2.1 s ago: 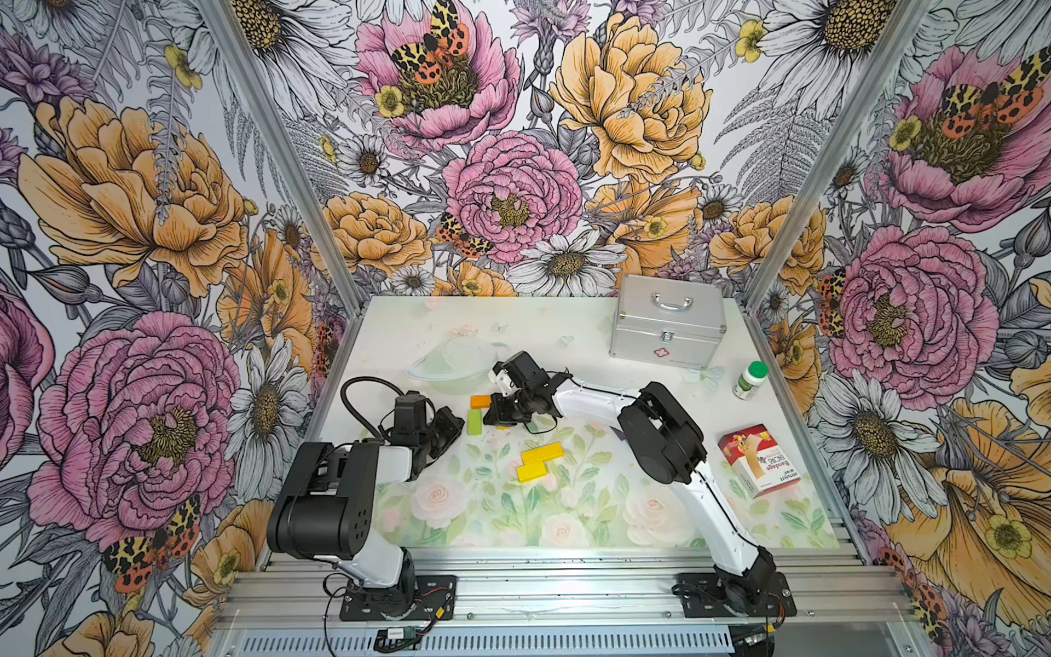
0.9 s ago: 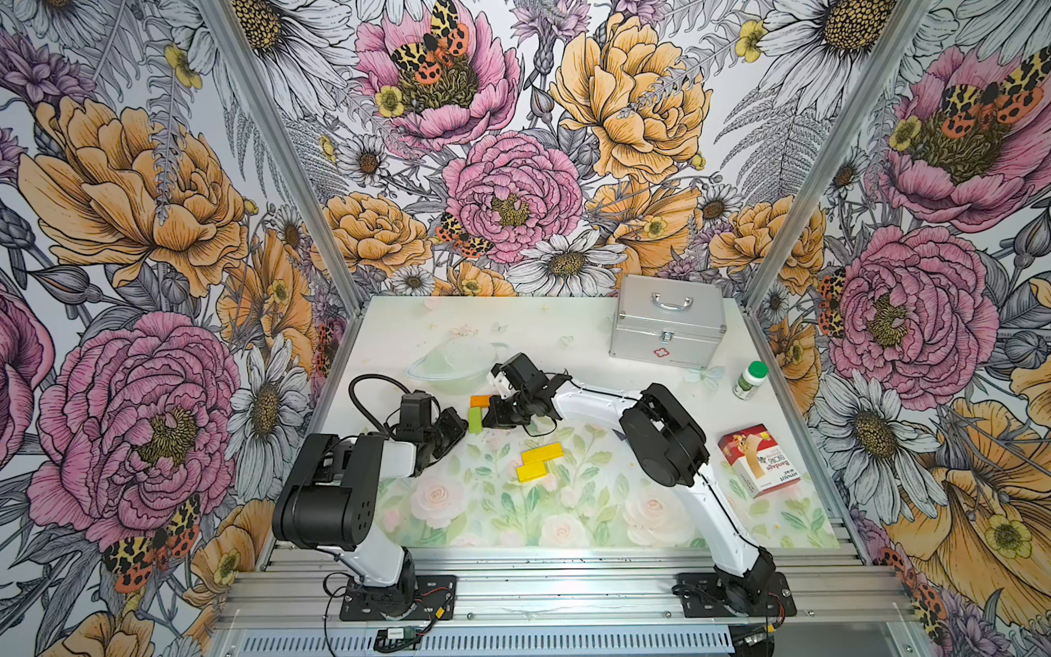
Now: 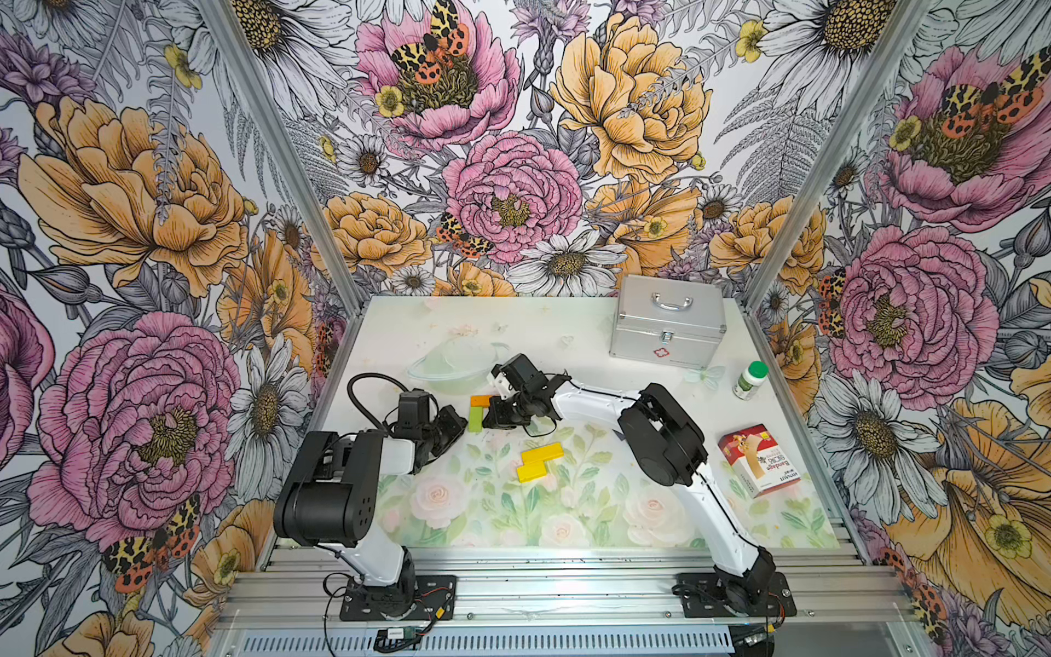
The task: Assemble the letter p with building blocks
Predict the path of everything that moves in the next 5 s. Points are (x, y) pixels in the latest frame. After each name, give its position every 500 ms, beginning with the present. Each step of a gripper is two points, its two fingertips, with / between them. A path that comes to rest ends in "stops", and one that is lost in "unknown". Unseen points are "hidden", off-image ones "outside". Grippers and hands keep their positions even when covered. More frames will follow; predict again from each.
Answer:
robot's right gripper: (483, 424)/(485, 424) (486, 415)/(487, 415) (516, 407)/(517, 407) (518, 415)/(519, 415) (513, 422)/(514, 422) (512, 423)/(513, 423) (512, 423)/(513, 423) (512, 423)/(513, 423) (517, 429)/(518, 429) (510, 438)/(511, 438) (509, 437)/(510, 437)

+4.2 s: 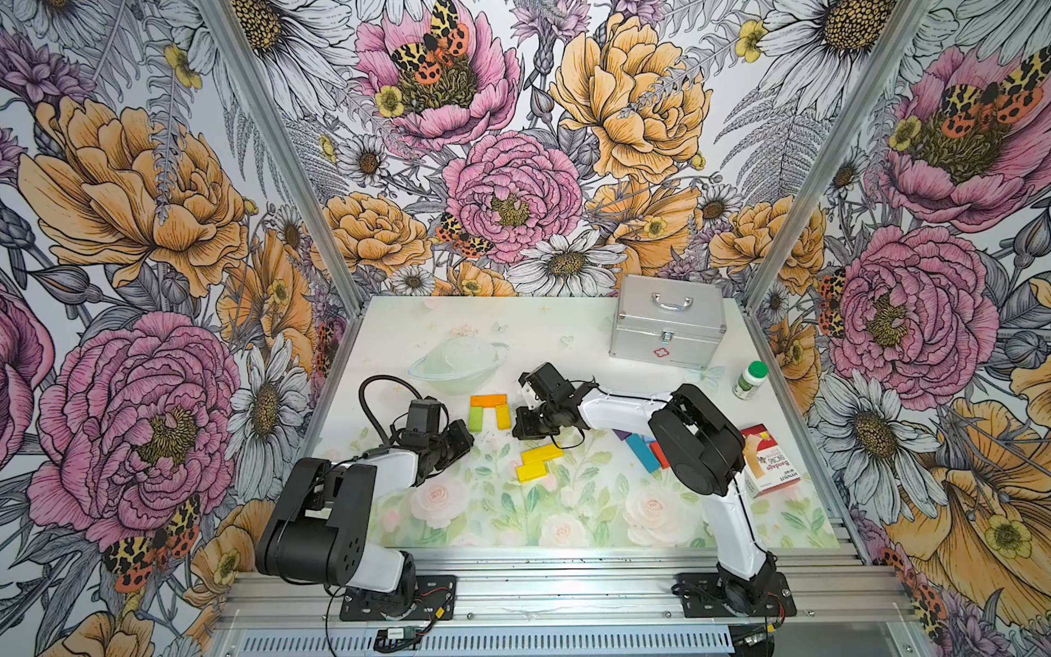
robot's left gripper: (473, 439)/(473, 439) (475, 435)/(475, 435) (476, 434)/(476, 434) (477, 419)/(477, 419) (472, 423)/(472, 423) (469, 425)/(469, 425) (469, 425)/(469, 425) (470, 427)/(470, 427) (470, 415)/(470, 415) (481, 425)/(499, 416) (459, 424)/(479, 411)
robot's right gripper: (514, 434)/(515, 433) (510, 438)/(511, 438) (509, 437)/(510, 437) (505, 441)/(506, 441) (500, 438)/(501, 438) (500, 435)/(501, 435) (499, 432)/(501, 432) (498, 431)/(499, 431) (499, 423)/(508, 421) (527, 445)/(561, 430) (519, 472)/(554, 454)

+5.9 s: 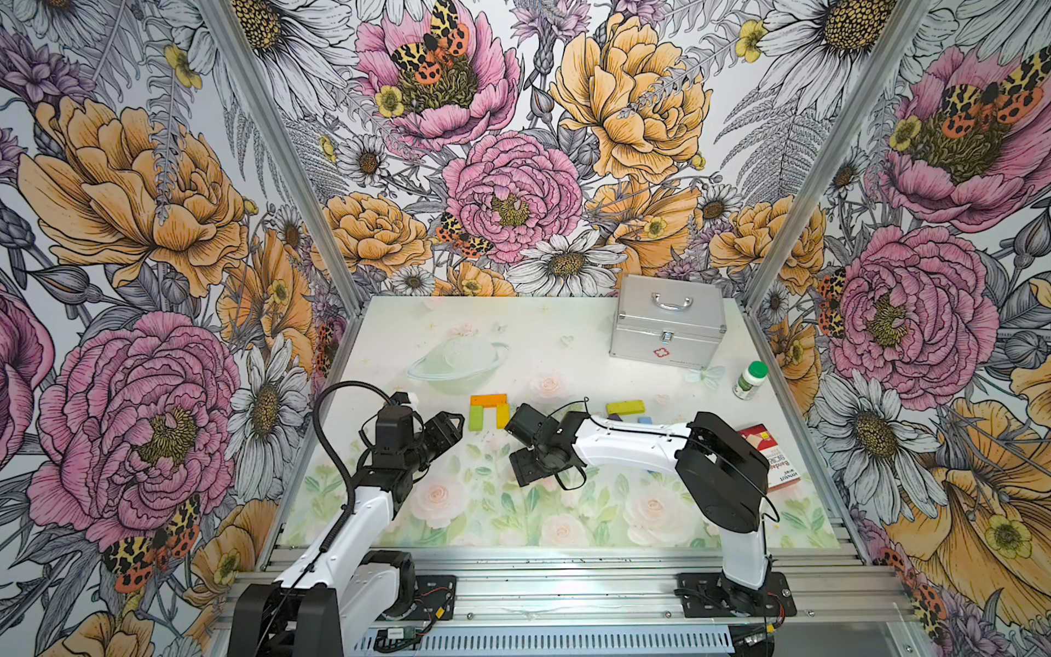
robot's left gripper: (443, 433)/(462, 418) (444, 432)/(462, 418) (445, 434)/(463, 419) (445, 433)/(463, 418) (444, 433)/(462, 418) (450, 433)/(467, 420) (477, 447)/(488, 440) (482, 448)/(482, 448) stops
robot's right gripper: (518, 472)/(548, 460) (519, 472)/(543, 463) (518, 472)/(543, 462) (497, 434)/(521, 425) (497, 443)/(520, 434) (493, 440)/(531, 424) (520, 422)/(537, 416) (529, 428)/(530, 428) (530, 438)/(531, 438) (522, 439)/(523, 438) (517, 441)/(518, 441)

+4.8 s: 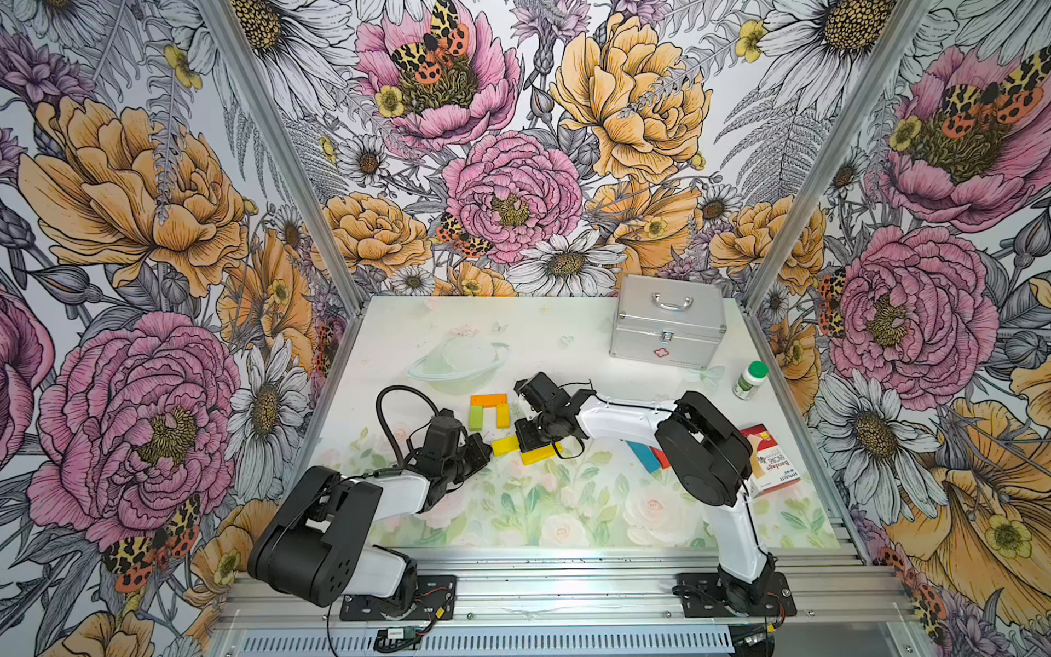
robot's left gripper: (491, 450)/(491, 450) (485, 444)/(485, 444) (486, 437)/(486, 437) (487, 433)/(487, 433) (486, 433)/(486, 433) (484, 432)/(484, 432) (484, 433)/(484, 433) (474, 422)/(476, 419) (453, 429)/(454, 429) (459, 427)/(459, 427) (461, 425)/(461, 425)
robot's right gripper: (519, 441)/(520, 441) (514, 440)/(515, 440) (514, 435)/(515, 435) (515, 433)/(516, 433) (514, 432)/(515, 432) (513, 432)/(514, 432) (513, 432)/(514, 432) (514, 434)/(515, 434) (516, 438)/(517, 438) (510, 452)/(511, 452) (500, 456)/(501, 456)

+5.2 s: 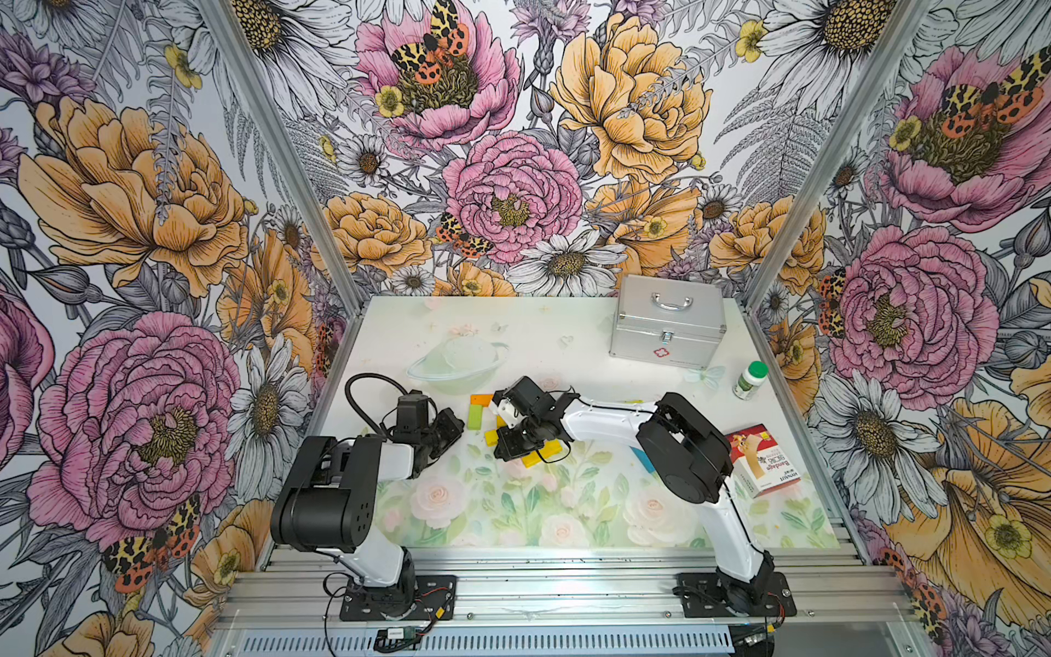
robot's left gripper: (463, 424)/(463, 424) (464, 423)/(464, 423) (464, 423)/(464, 423) (465, 423)/(465, 423) (466, 423)/(466, 423) (466, 424)/(466, 424) (466, 423)/(466, 423) (465, 426)/(466, 425) (472, 437)/(472, 437) (480, 438)/(480, 438) (482, 434)/(482, 434)
robot's right gripper: (496, 455)/(497, 455) (494, 454)/(495, 454) (492, 452)/(493, 452) (490, 451)/(491, 450) (488, 449)/(489, 448) (488, 447)/(489, 447) (488, 446)/(490, 446) (496, 442)/(497, 441) (522, 429)/(523, 429) (520, 439)/(520, 438) (515, 438)/(516, 438)

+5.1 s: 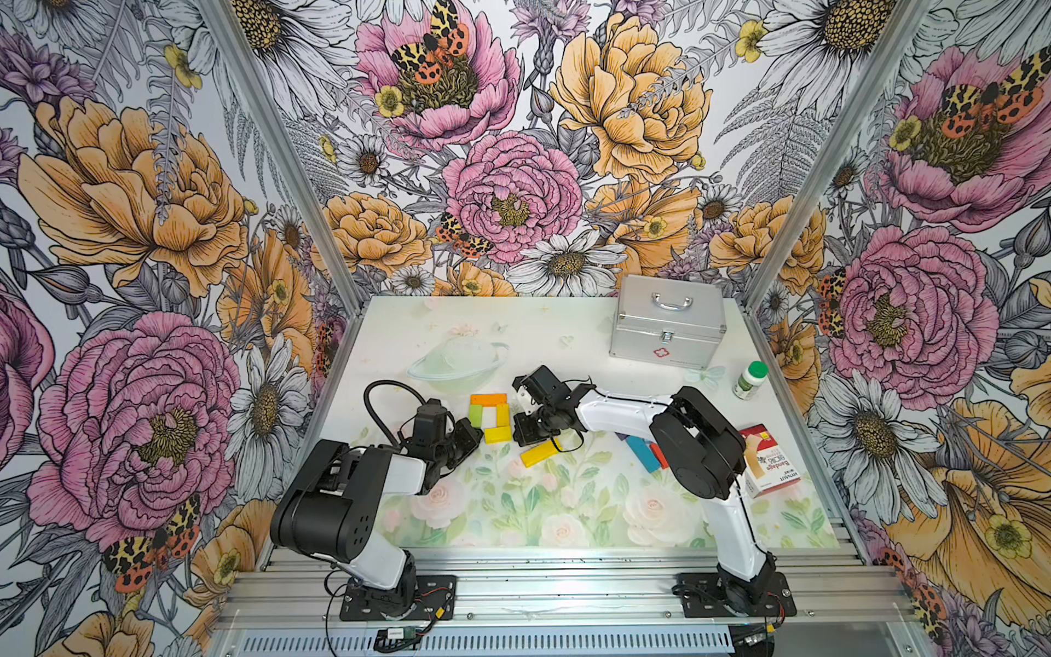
robot's left gripper: (482, 433)/(482, 433) (483, 432)/(483, 432) (483, 431)/(483, 431) (483, 432)/(483, 432) (483, 432)/(483, 431) (474, 426)/(477, 423) (501, 432)/(515, 427) (521, 440)/(544, 442) (529, 443)/(551, 454) (536, 448)/(553, 460) (541, 450)/(551, 455)
robot's right gripper: (514, 438)/(515, 438) (512, 437)/(513, 437) (513, 435)/(514, 435) (514, 433)/(515, 433) (514, 432)/(515, 432) (521, 430)/(523, 430) (537, 433)/(573, 426) (571, 417)/(610, 416) (578, 411)/(617, 410) stops

